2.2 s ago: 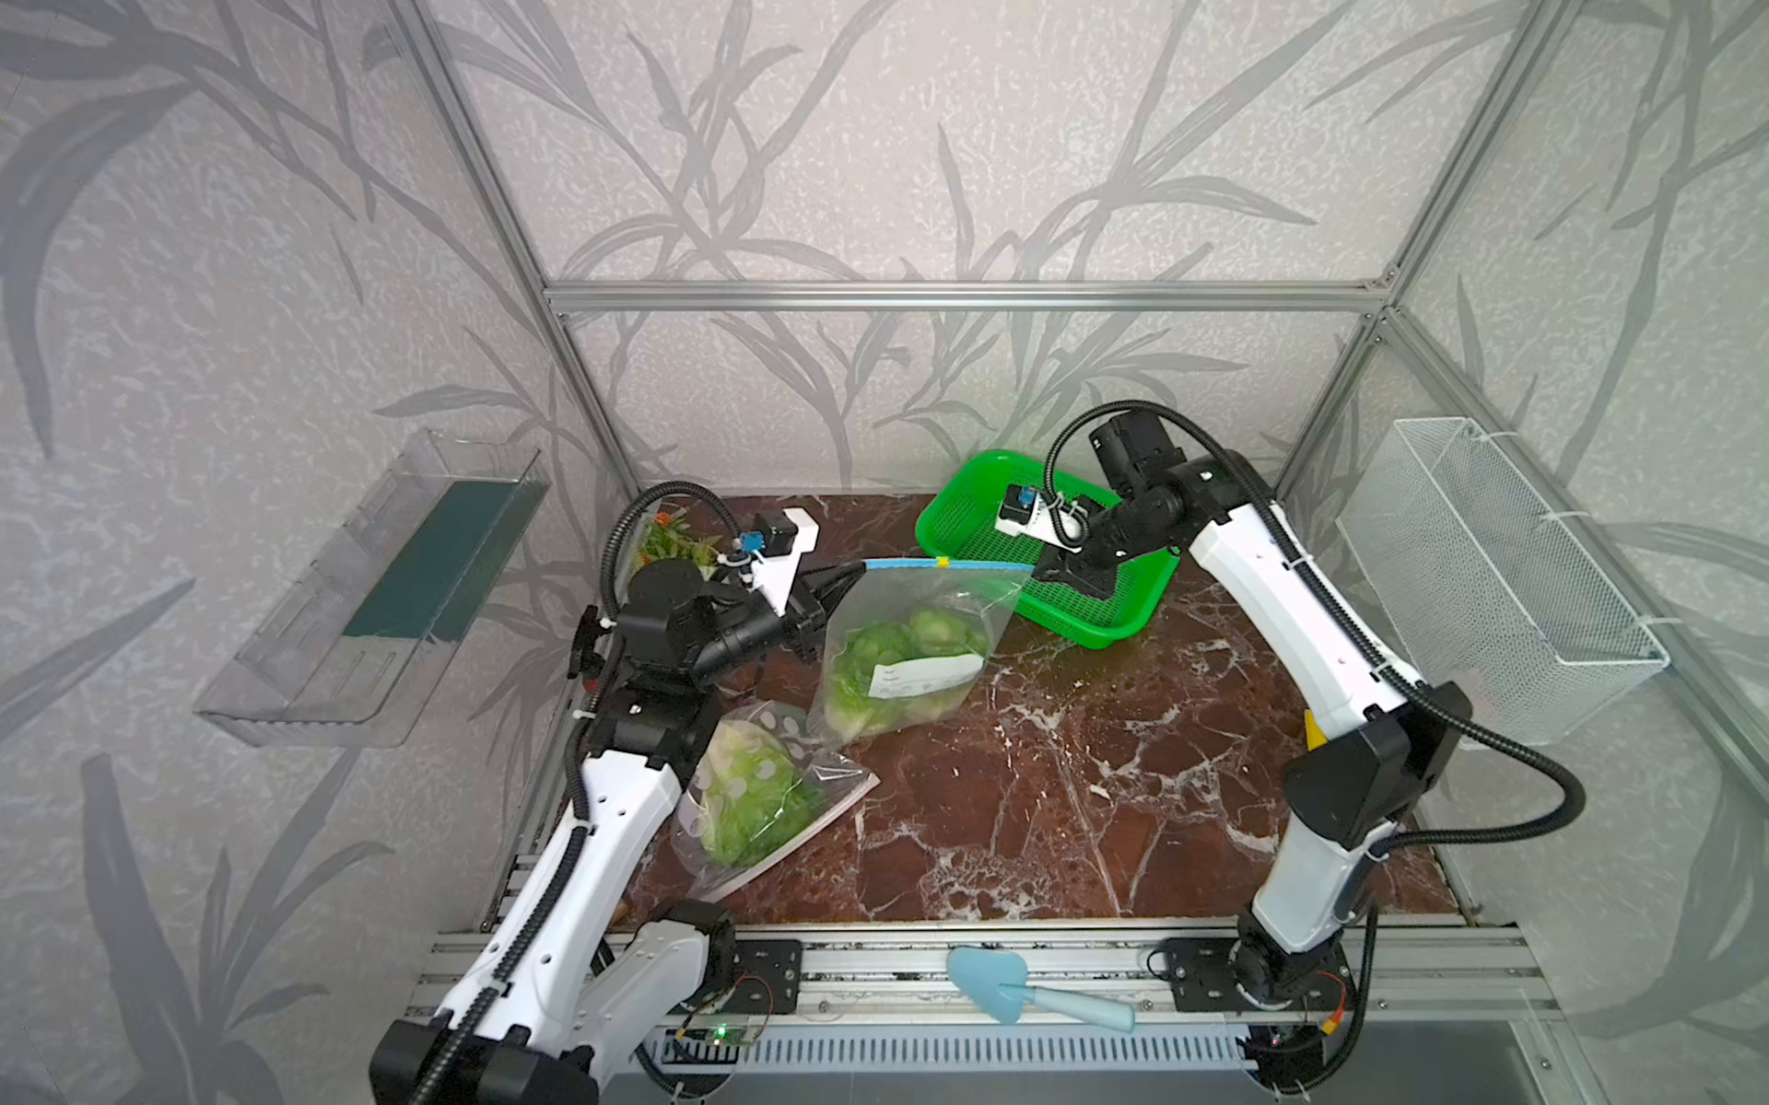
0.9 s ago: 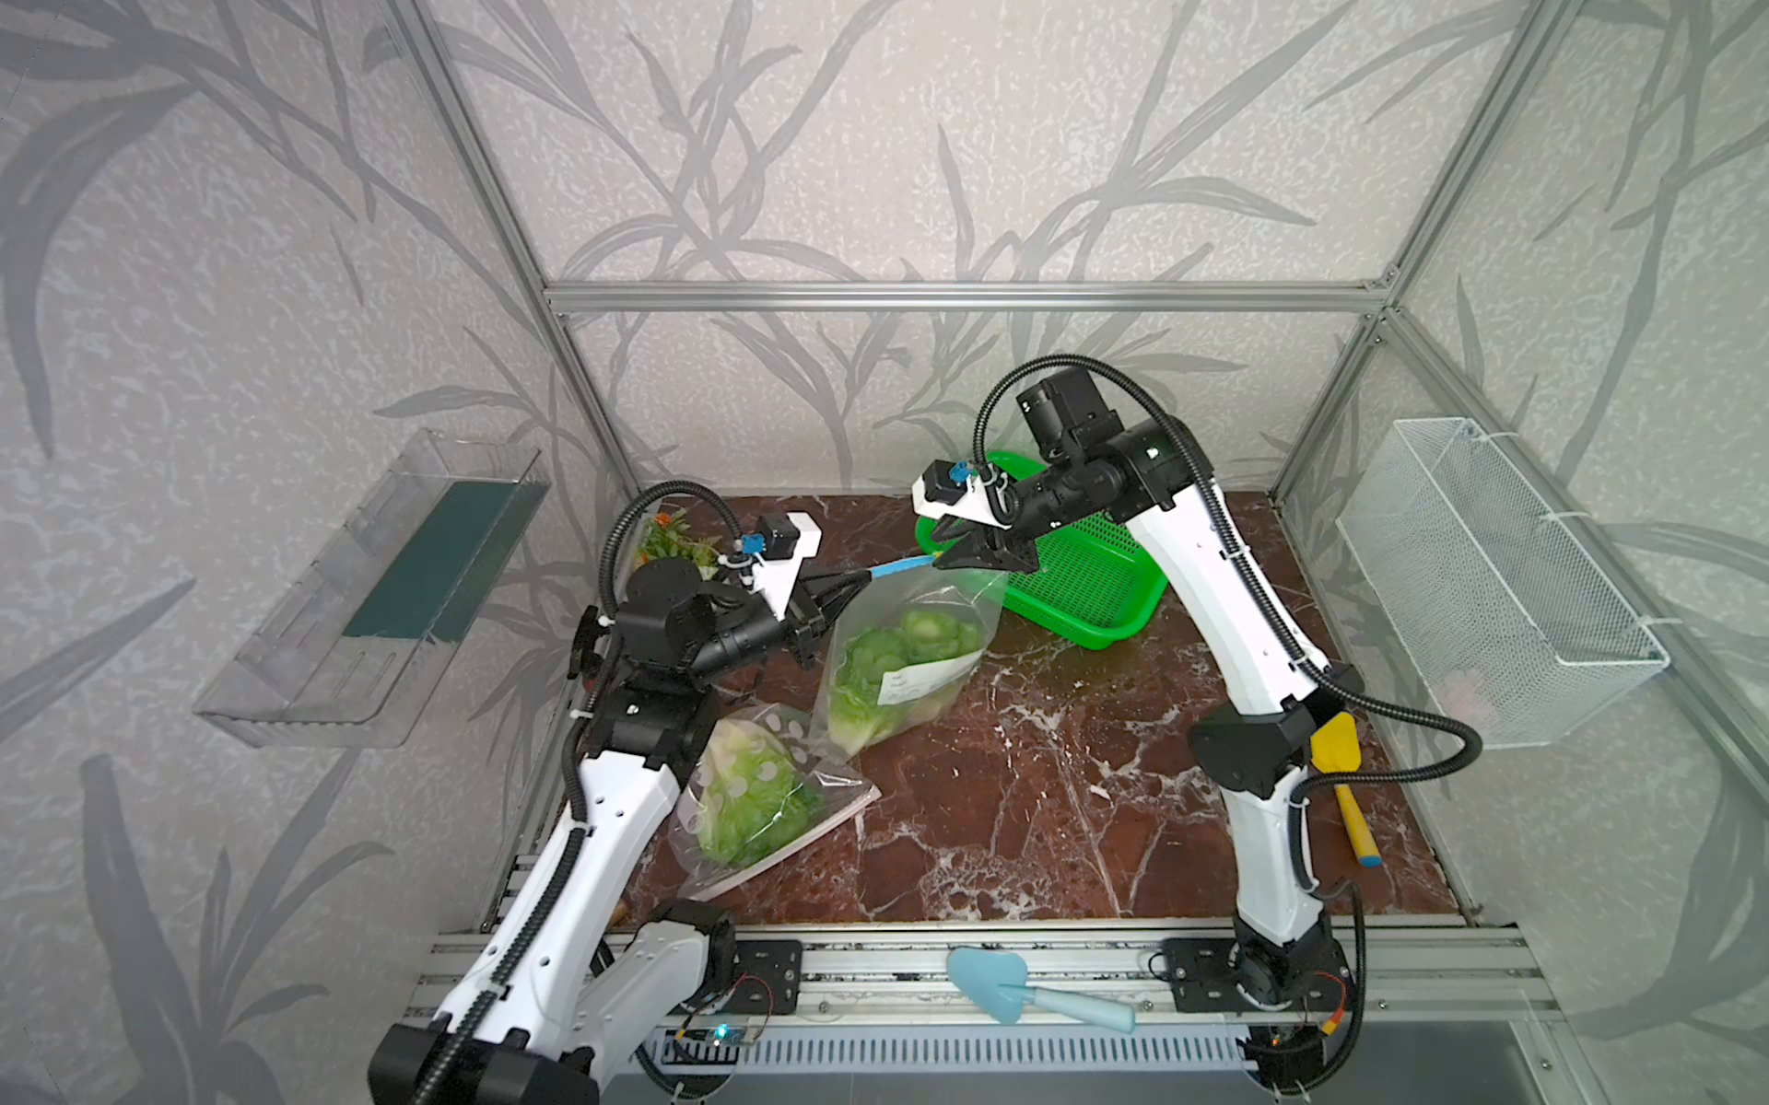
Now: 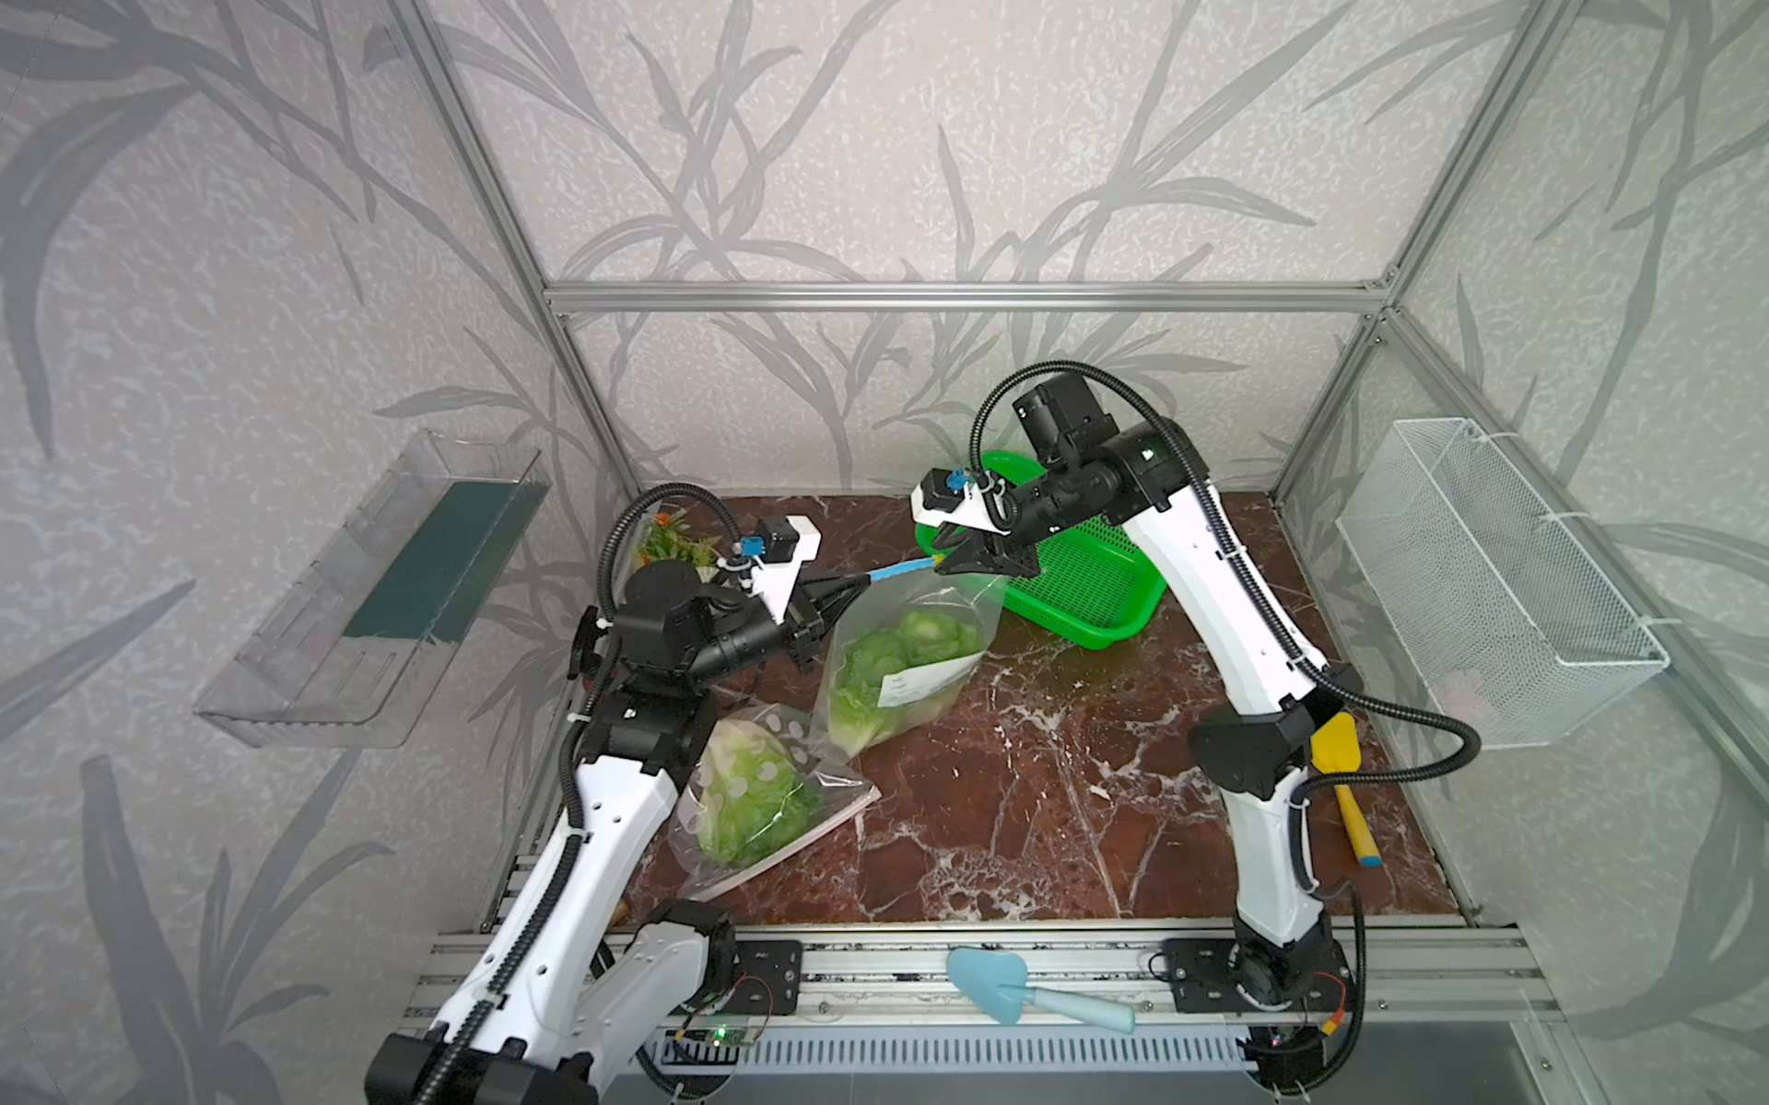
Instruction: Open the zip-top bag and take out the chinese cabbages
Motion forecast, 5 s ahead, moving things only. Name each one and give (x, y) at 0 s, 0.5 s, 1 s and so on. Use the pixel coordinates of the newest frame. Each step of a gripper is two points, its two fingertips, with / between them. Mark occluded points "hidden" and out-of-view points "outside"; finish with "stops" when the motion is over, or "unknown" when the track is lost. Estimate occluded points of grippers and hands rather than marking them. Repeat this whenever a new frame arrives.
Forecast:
robot's right gripper: (937, 572)/(934, 549) (937, 574)/(934, 554) (937, 575)/(934, 555) (936, 577)/(933, 557) (936, 575)/(934, 558) (938, 571)/(936, 560) (940, 570)/(939, 563) (949, 567)/(949, 562) (988, 558)/(988, 552) (1030, 552)/(1031, 547) (1020, 533)/(1031, 499)

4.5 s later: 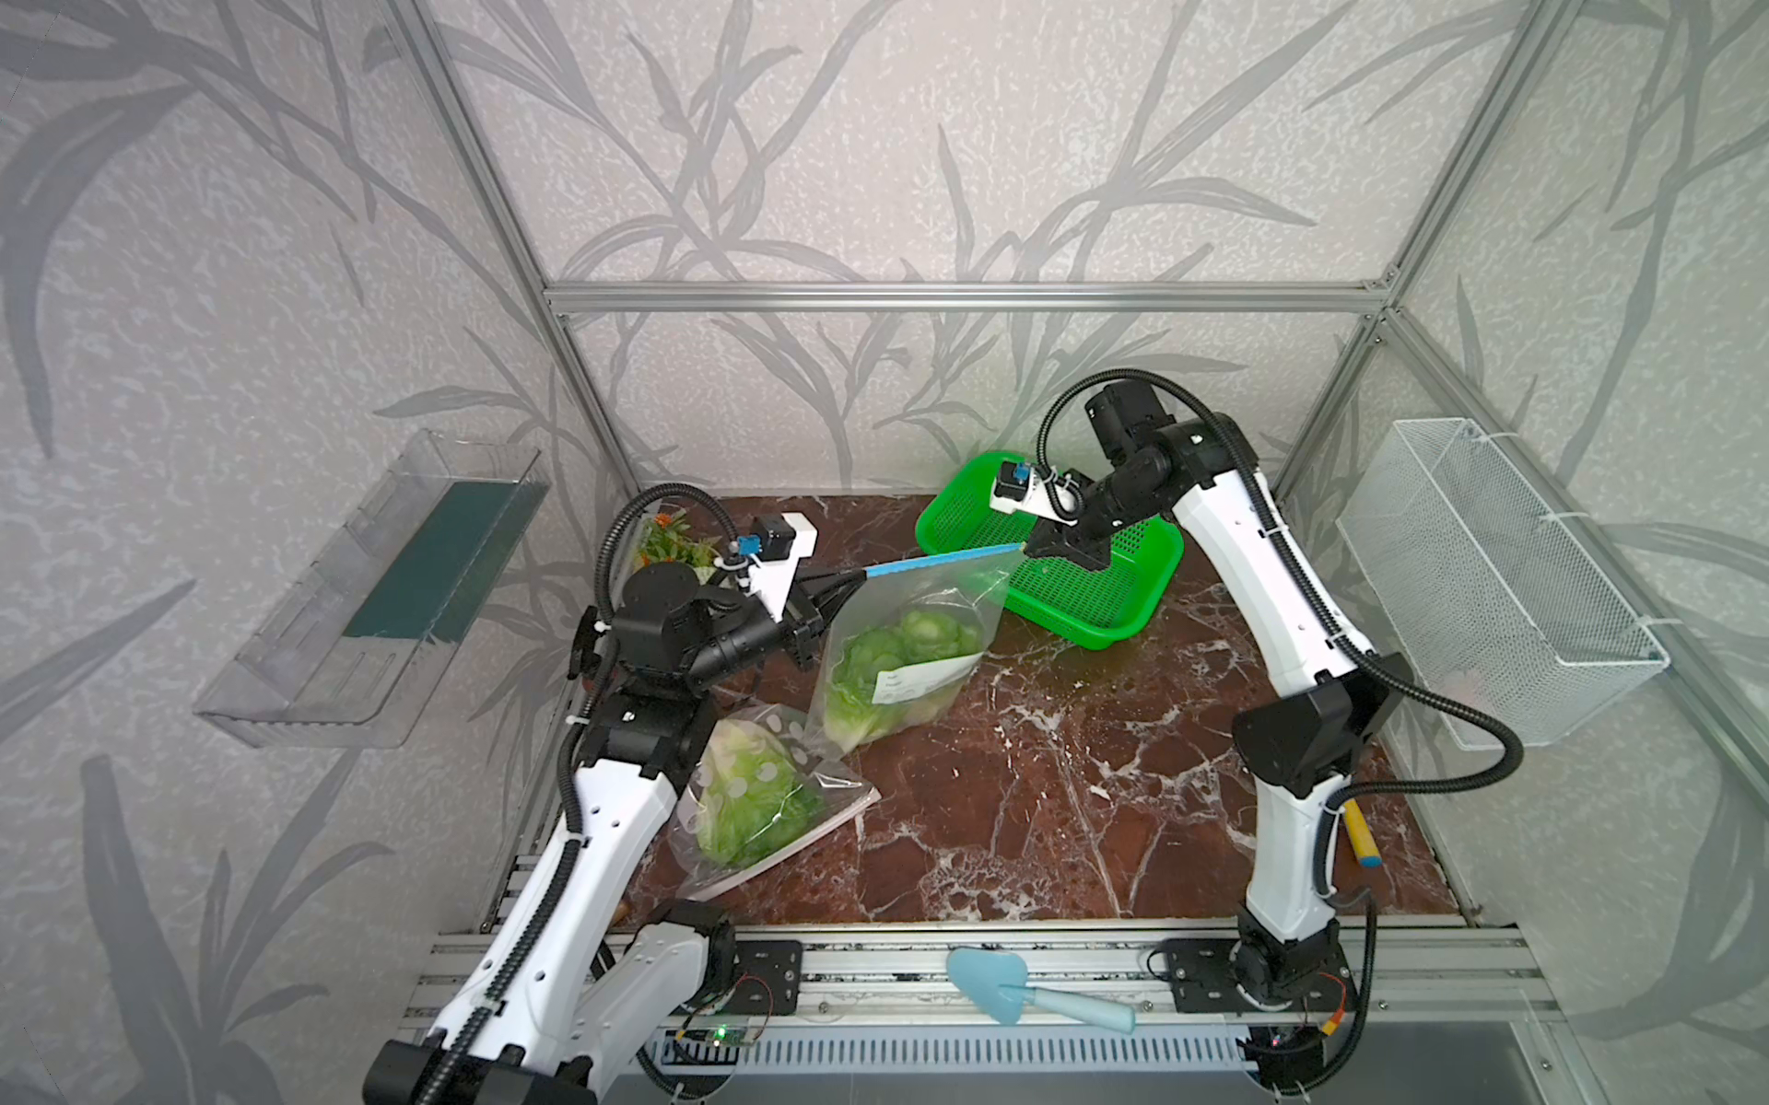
clear zip-top bag with blue zipper: (909, 644) (922, 658) (930, 654) (933, 619) (951, 640) (980, 690) stops
pale green chinese cabbage: (934, 657) (940, 674) (947, 676) (946, 632) (951, 648) (970, 680) (973, 682) (960, 673) stops
green and white chinese cabbage: (862, 688) (871, 708) (879, 706) (882, 665) (899, 683) (935, 725) (945, 729) hidden hidden hidden hidden
robot's left gripper: (862, 572)/(862, 573) (899, 578)/(899, 578) (926, 583)/(926, 584) (930, 514)/(930, 514) (980, 623)/(980, 624) (974, 699)/(974, 699) (979, 702)/(979, 703) (989, 714)/(989, 715) stops
robot's right gripper: (1030, 552)/(1031, 547) (1020, 533)/(1031, 499) (1020, 533)/(1046, 504) (1049, 531)/(1087, 507) (1056, 576)/(1095, 574) (1061, 649)/(1085, 661) (1075, 659)/(1098, 674) (1068, 659)/(1089, 675) stops

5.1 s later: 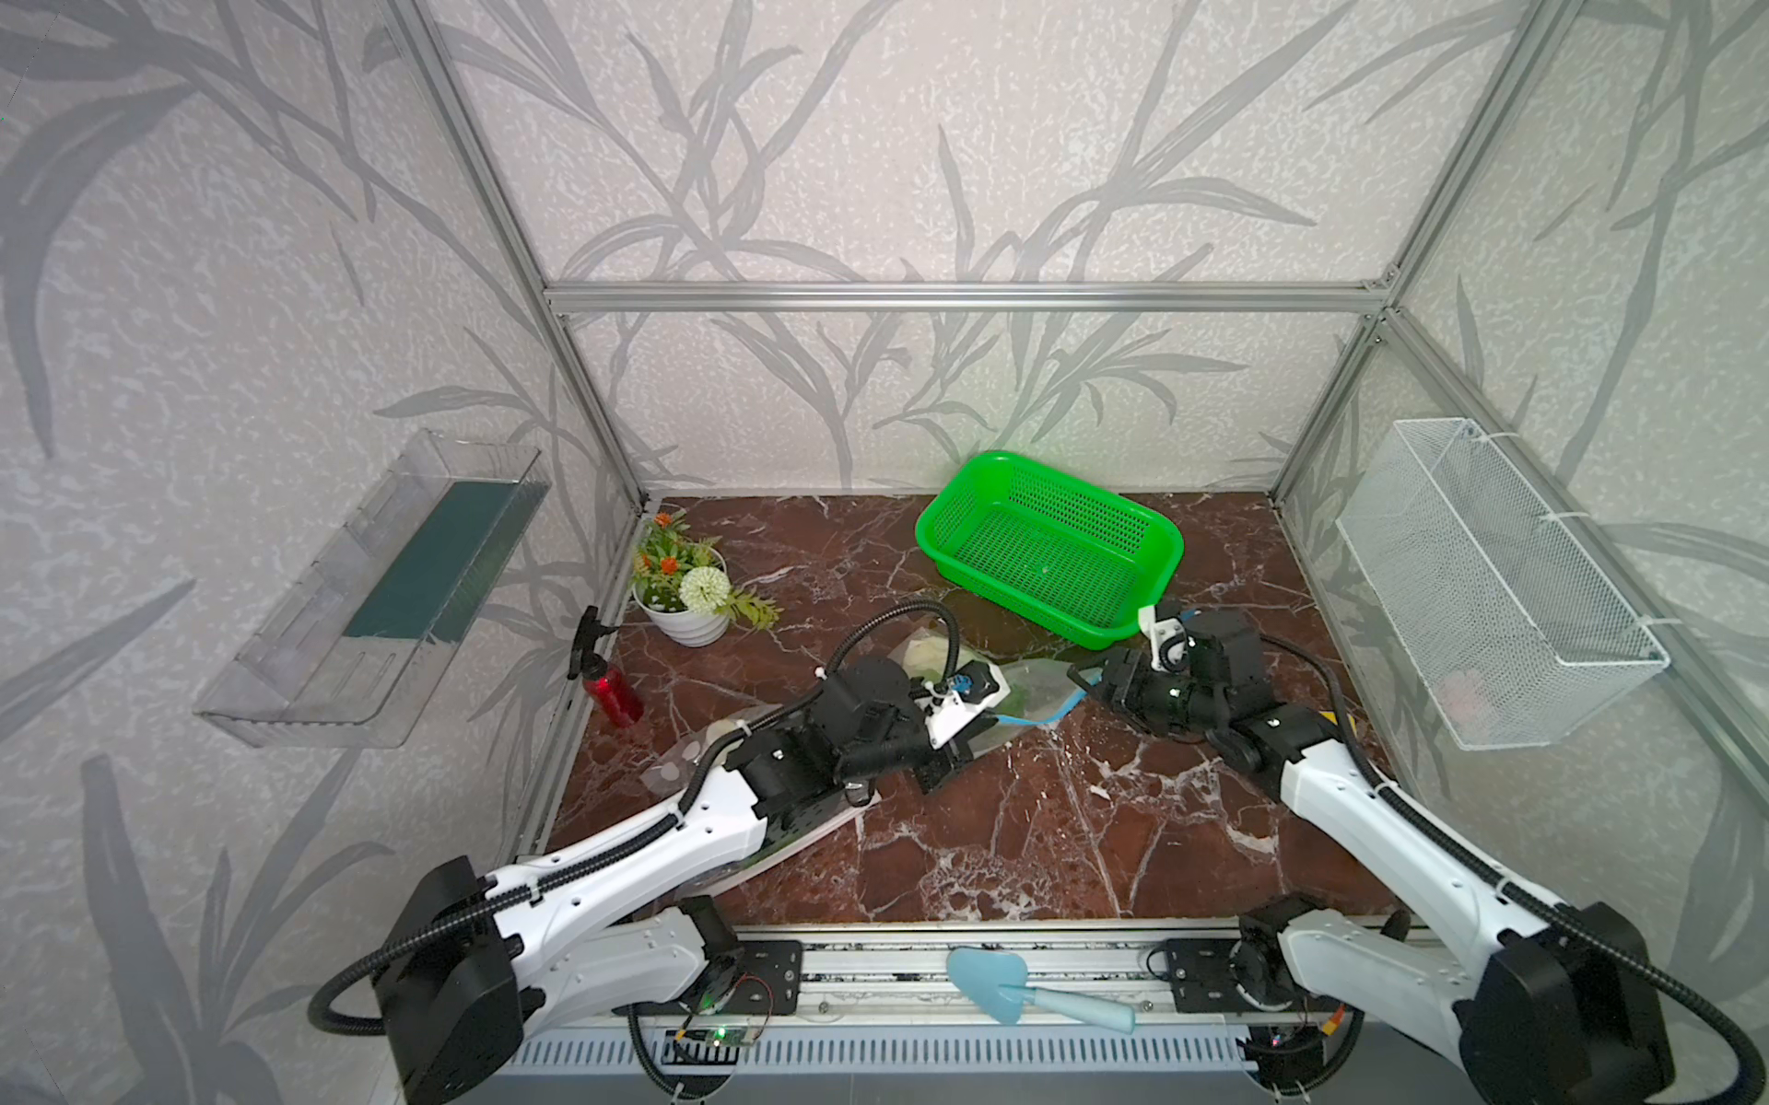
clear zip-top bag with blue zipper: (981, 691) (984, 693) (986, 700) (989, 711) (990, 732) (992, 735) (992, 735) (990, 732) (984, 728) (978, 721) (973, 718)
robot's left gripper: (995, 722)/(995, 722) (1002, 731)/(1002, 731) (1015, 750)/(1016, 753) (989, 703)/(1022, 770) (1036, 692)/(1067, 743) (1023, 706)/(1055, 748) (1017, 697)/(1050, 739) (1018, 694)/(1051, 737) (1035, 696)/(1066, 734) (1043, 715)/(1062, 735) (1041, 707)/(1050, 715)
robot's right gripper: (1070, 670)/(1091, 688) (1070, 670)/(1091, 688) (1068, 674)/(1088, 693) (1075, 686)/(1102, 706) (1068, 698)/(1093, 716) (1068, 698)/(1097, 721) (1071, 698)/(1099, 721) (1065, 696)/(1077, 710) (1065, 690)/(1066, 690) (1054, 663)/(1055, 664) (1052, 663)/(1052, 664)

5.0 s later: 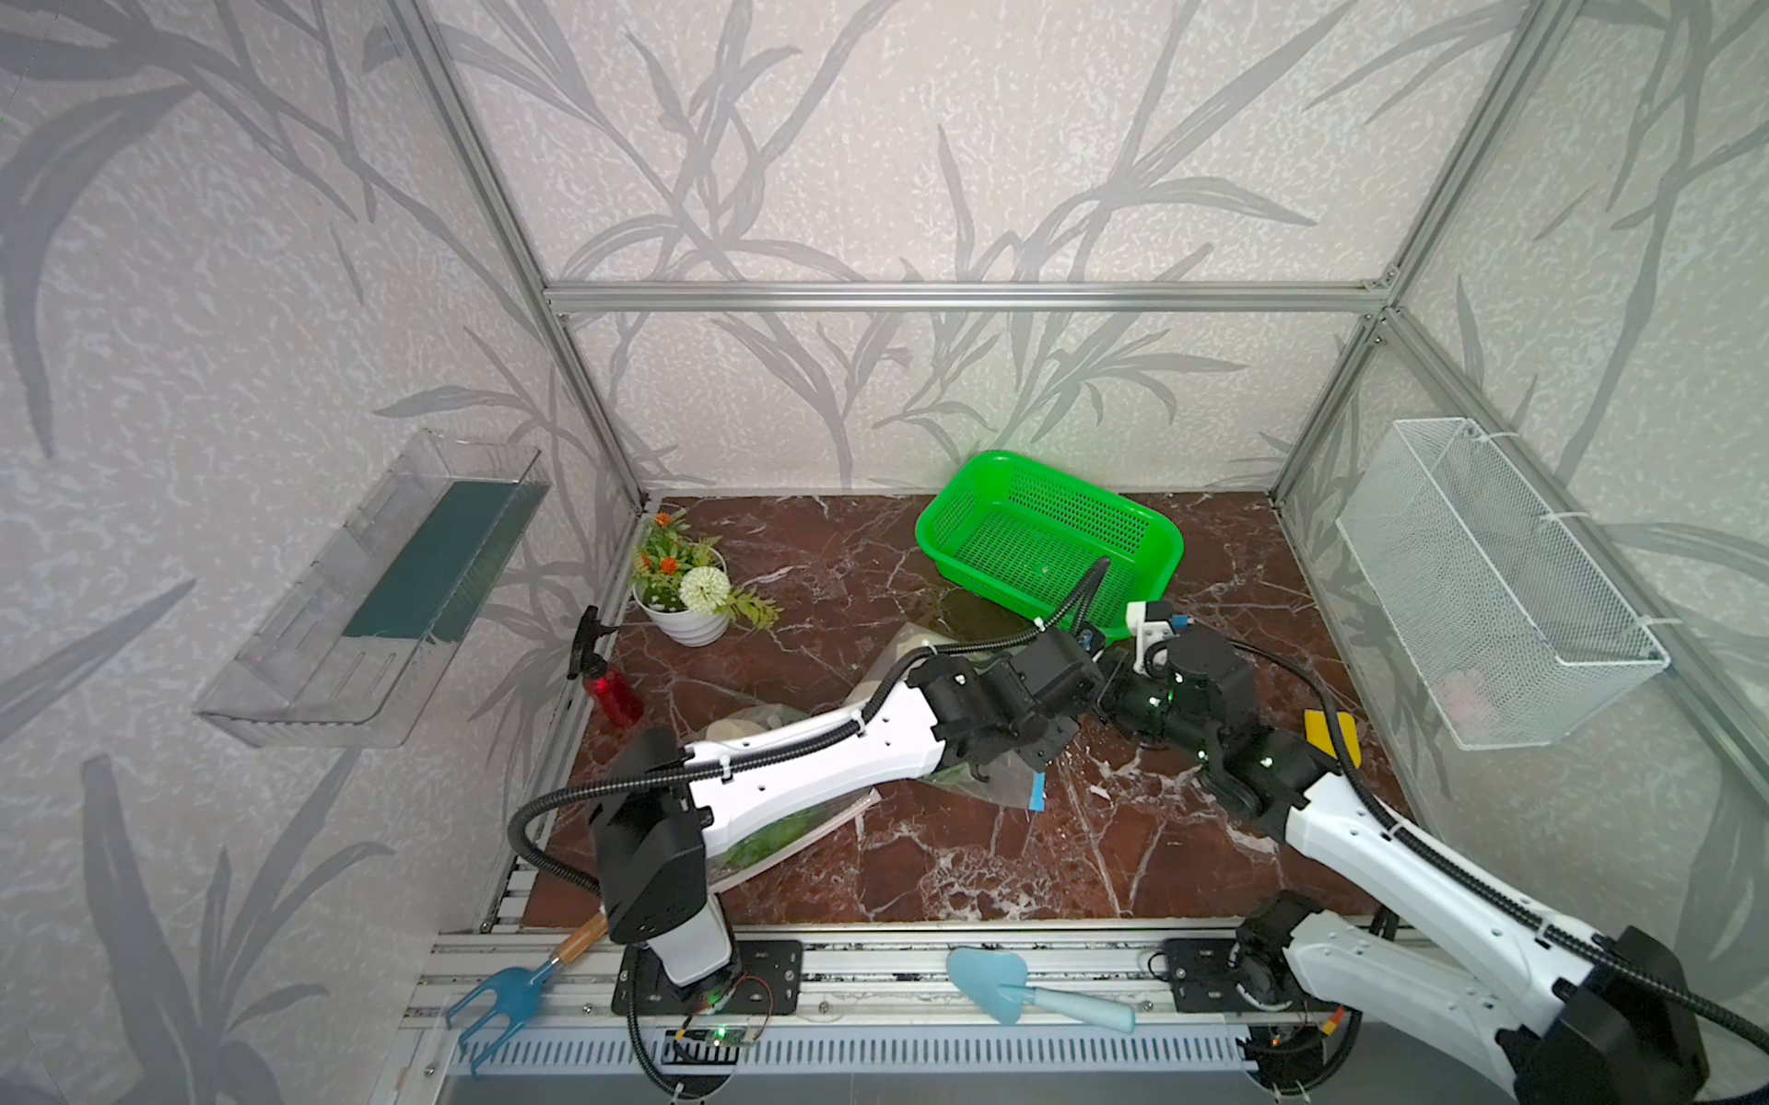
robot's left gripper: (1041, 707)/(1050, 715) (1034, 707)/(1034, 708) (1034, 699)/(1035, 699) (1034, 689)/(1034, 690) (1045, 696)/(1045, 697) (1045, 706)/(1046, 706) (1072, 720)/(1072, 720) (1092, 733)/(1092, 733) (1082, 733)/(1083, 734) (1074, 731)/(1074, 732) (1091, 738)/(1092, 738)
robot's right gripper: (1052, 663)/(1052, 664) (1055, 663)/(1066, 673) (1059, 670)/(1073, 677) (1054, 683)/(1064, 688) (1023, 686)/(1034, 691) (1020, 701)/(1037, 709) (1049, 753)/(1070, 760) (1068, 748)/(1094, 757) (1052, 729)/(1068, 738) (1043, 740)/(1055, 746) (1067, 768)/(1084, 773)

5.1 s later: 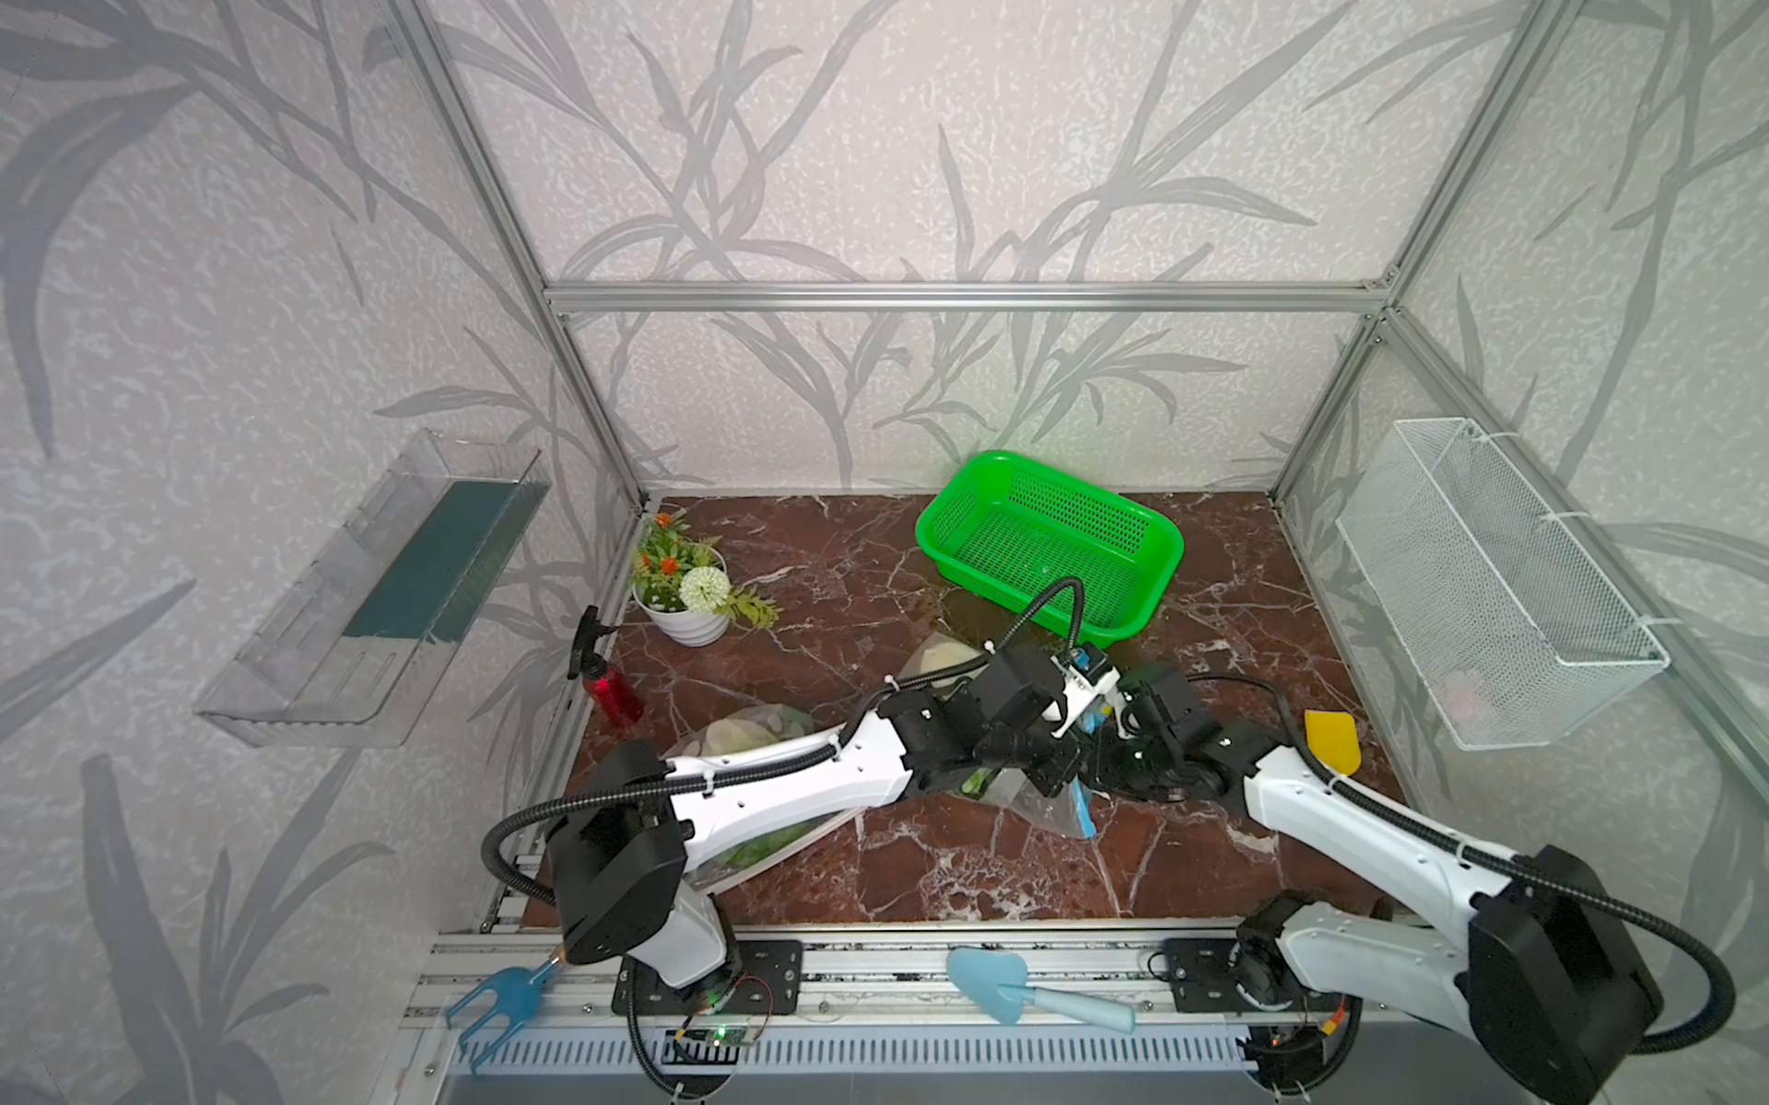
pale green chinese cabbage: (973, 680) (973, 680) (973, 680) (975, 680) (983, 682) (989, 683) (992, 685) (992, 685) (999, 684) (1014, 683) (1023, 682)
robot's right gripper: (1070, 769)/(1090, 775) (1050, 749)/(1066, 758) (1053, 741)/(1069, 749) (1029, 746)/(1038, 752) (1033, 744)/(1046, 752) (1038, 745)/(1054, 758) (1025, 748)/(1040, 762) (1005, 750)/(1017, 764) (1004, 738)/(1014, 758) (1027, 719)/(1036, 741) (1046, 718)/(1064, 734)

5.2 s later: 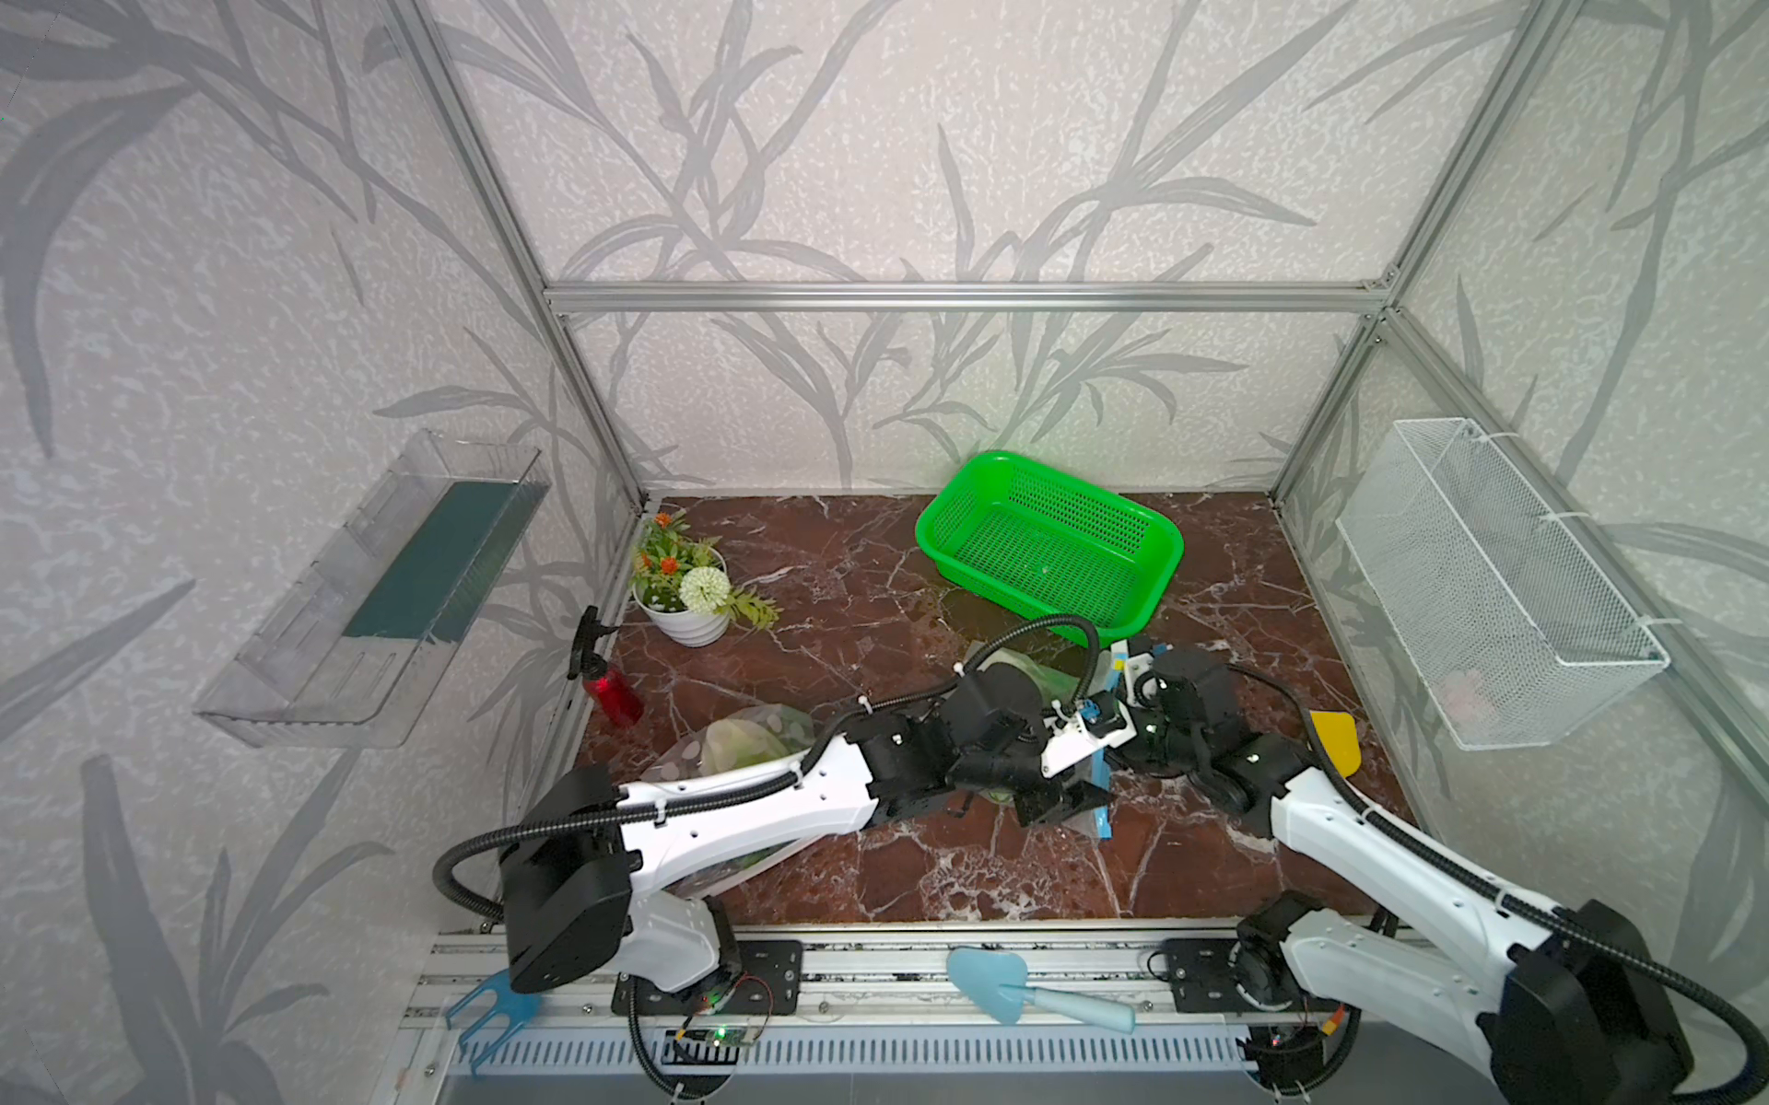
clear zip-top bag with blue zipper: (1028, 732) (1021, 730) (1017, 729) (1018, 728) (1022, 726) (1026, 725) (1031, 724) (1003, 718) (984, 693) (976, 686) (967, 679)
pale green chinese cabbage: (1028, 682) (1018, 681) (1011, 678) (1010, 677) (1014, 677) (1021, 677) (1028, 677) (1023, 680) (1045, 691) (1056, 627) (1068, 563)
green and white chinese cabbage: (984, 751) (982, 746) (980, 742) (980, 740) (983, 740) (988, 739) (992, 738) (959, 724) (929, 699) stops
robot's left gripper: (1094, 749)/(1110, 794) (913, 613)/(968, 631) (904, 678)/(933, 674) (934, 672)/(958, 662) (972, 675)/(972, 674) (969, 670)/(970, 670) (961, 662)/(961, 662) (921, 649)/(921, 649) (884, 628)/(884, 628) (869, 634)/(869, 633) (865, 633)/(865, 633)
robot's right gripper: (1046, 713)/(1065, 727) (1040, 708)/(1060, 717) (1044, 702)/(1058, 709) (1048, 706)/(1063, 714) (1049, 704)/(1063, 713) (1059, 705)/(1065, 709) (1064, 698)/(1065, 698) (1062, 686)/(1063, 687) (1070, 684)/(1072, 684) (1115, 653)/(1116, 653) (1106, 544)/(1107, 544)

